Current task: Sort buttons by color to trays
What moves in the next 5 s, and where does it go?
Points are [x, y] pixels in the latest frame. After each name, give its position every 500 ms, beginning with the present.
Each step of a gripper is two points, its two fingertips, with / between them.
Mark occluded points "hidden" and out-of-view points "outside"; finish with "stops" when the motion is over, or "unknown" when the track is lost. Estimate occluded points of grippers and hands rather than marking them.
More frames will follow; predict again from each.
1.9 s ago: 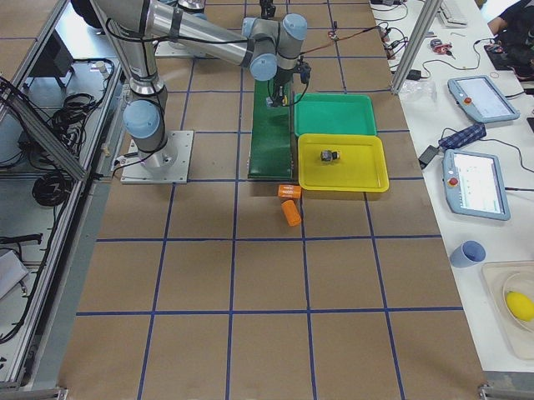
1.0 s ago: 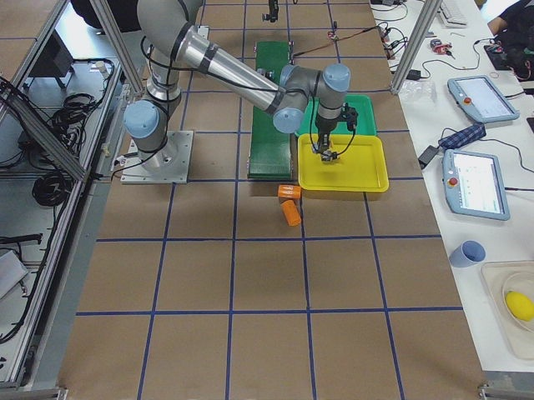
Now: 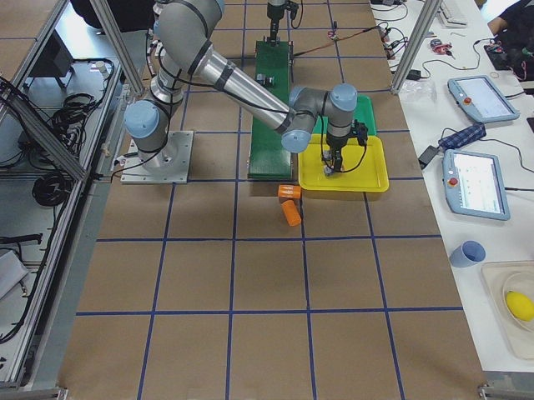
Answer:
green push button: [265, 80] [265, 84] [265, 88] [265, 91] [265, 94] [264, 98] [264, 102] [265, 104] [280, 97] [294, 89] [304, 100]
green push button: [271, 41] hidden hidden hidden hidden hidden hidden hidden hidden [270, 70] hidden
robot's left gripper: [273, 43]/[273, 48] [272, 49]/[272, 53] [276, 39]/[276, 48] [277, 7]/[278, 16] outside outside outside outside stops
robot's right gripper: [332, 153]/[335, 169] [315, 124]/[315, 143] [284, 99]/[283, 117] [269, 86]/[266, 103] [261, 87]/[257, 104] [262, 88]/[259, 104] [263, 91]/[259, 107] [263, 98]/[261, 112] [270, 100]/[269, 107] [293, 89]/[292, 96] [316, 104]/[315, 111]

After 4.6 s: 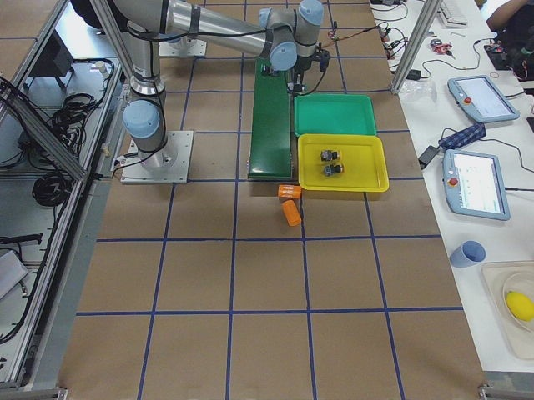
green push button: [296, 88] [306, 103] [316, 118] [318, 122] stops
green push button: [270, 70] hidden hidden hidden [270, 83] [270, 86] [270, 90] [269, 94] [269, 97] [271, 100] [289, 97]
robot's right gripper: [297, 89]/[297, 96] [317, 108]/[316, 115] [318, 118]/[317, 125] [320, 112]/[318, 126] [313, 97]/[311, 112] [288, 88]/[285, 104] [274, 84]/[271, 101] [275, 84]/[272, 101] [274, 88]/[272, 104] [273, 95]/[272, 104] [278, 91]/[277, 98]

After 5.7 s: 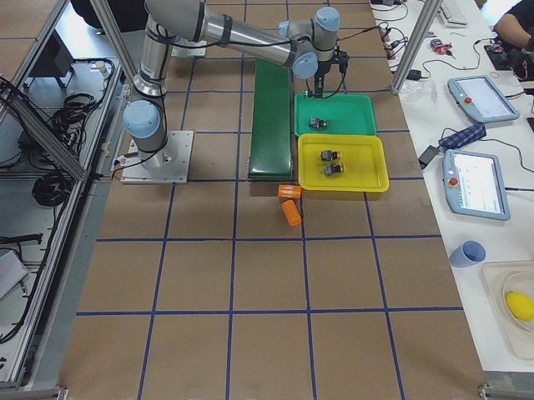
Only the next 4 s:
green push button: [314, 94] [322, 103] [327, 111] [326, 116] stops
robot's right gripper: [317, 90]/[317, 97] [330, 99]/[331, 105] [330, 107]/[330, 116] [330, 97]/[329, 113] [307, 69]/[306, 84] [271, 44]/[270, 59] [259, 50]/[257, 65] [262, 54]/[258, 70] [263, 55]/[259, 71]

